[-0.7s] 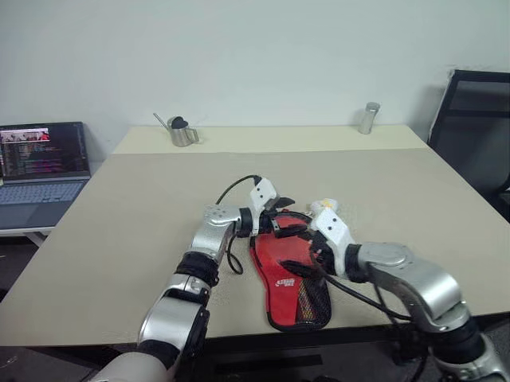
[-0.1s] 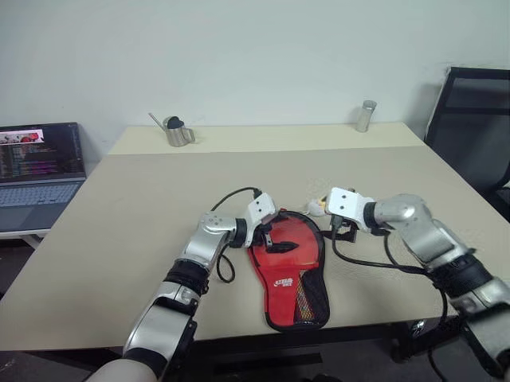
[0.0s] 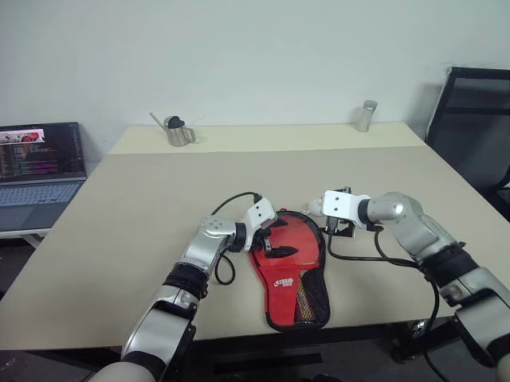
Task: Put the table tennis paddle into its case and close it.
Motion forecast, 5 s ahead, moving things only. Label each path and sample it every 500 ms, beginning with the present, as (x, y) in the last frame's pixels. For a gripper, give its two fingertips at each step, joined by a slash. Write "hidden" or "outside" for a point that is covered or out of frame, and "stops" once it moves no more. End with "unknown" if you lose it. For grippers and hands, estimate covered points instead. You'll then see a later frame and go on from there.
red and black paddle case: (290, 269) (289, 269) (288, 269) (291, 269) (296, 270) (299, 272) (300, 273) (300, 273) (298, 272) stops
white plush zipper charm: (320, 208) hidden hidden hidden (359, 265) (368, 327) (364, 372) (340, 367) (327, 364) (325, 359) (324, 354)
left gripper: (299, 251)/(288, 223) (299, 255)/(289, 227) (300, 257)/(290, 230) (303, 259)/(292, 232) (308, 259)/(298, 233) (315, 258)/(304, 232) (320, 257)/(307, 231) (319, 256)/(306, 230) (311, 255)/(299, 229) (284, 248)/(267, 224) (269, 238)/(248, 216)
right gripper: (317, 228)/(323, 200) (316, 226)/(319, 199) (316, 221)/(317, 204) (335, 231)/(335, 223) (360, 270)/(359, 262) (373, 332)/(371, 323) (374, 368)/(371, 357) (352, 325)/(343, 305) (332, 276)/(335, 250) (339, 234)/(352, 212) (353, 218)/(368, 199)

